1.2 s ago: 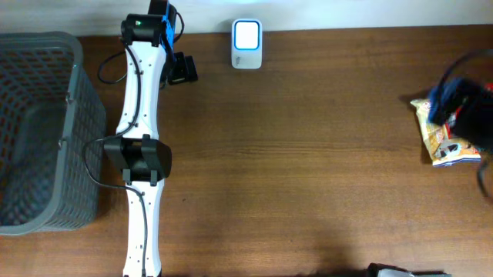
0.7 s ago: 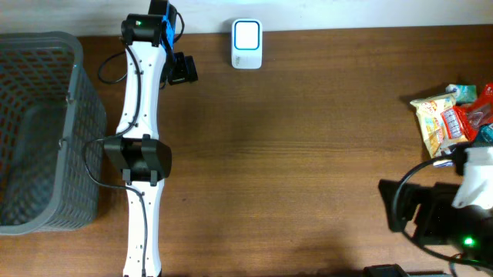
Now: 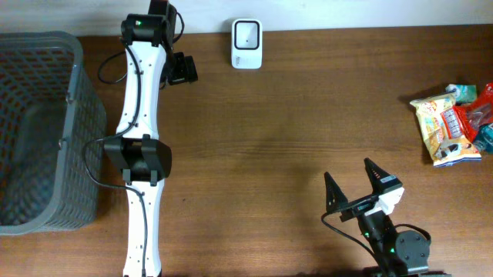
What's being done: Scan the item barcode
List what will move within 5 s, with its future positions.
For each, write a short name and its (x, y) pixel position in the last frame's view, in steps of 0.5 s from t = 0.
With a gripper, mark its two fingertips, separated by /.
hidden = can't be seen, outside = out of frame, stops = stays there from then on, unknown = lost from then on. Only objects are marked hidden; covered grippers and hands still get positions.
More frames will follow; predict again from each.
robot's left gripper: (156, 91)/(190, 82) (156, 91)/(190, 82) (156, 91)/(190, 82) (159, 90)/(194, 82) (141, 66)/(183, 57) (155, 129)/(197, 130) (140, 172)/(184, 177) (138, 172)/(181, 180) (127, 176)/(169, 176) (118, 179)/(160, 173) (120, 178)/(162, 174)
robot's right gripper: (328, 172)/(364, 159) (339, 169)/(376, 165) stops

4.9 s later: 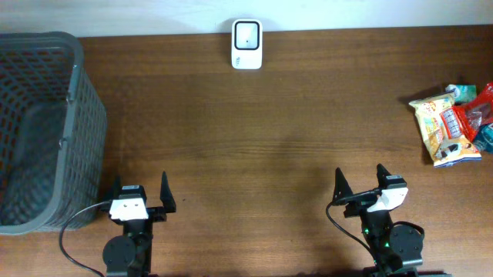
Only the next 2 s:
robot's right gripper: (340, 168)/(377, 165) (340, 168)/(377, 165) (349, 167)/(390, 164) stops

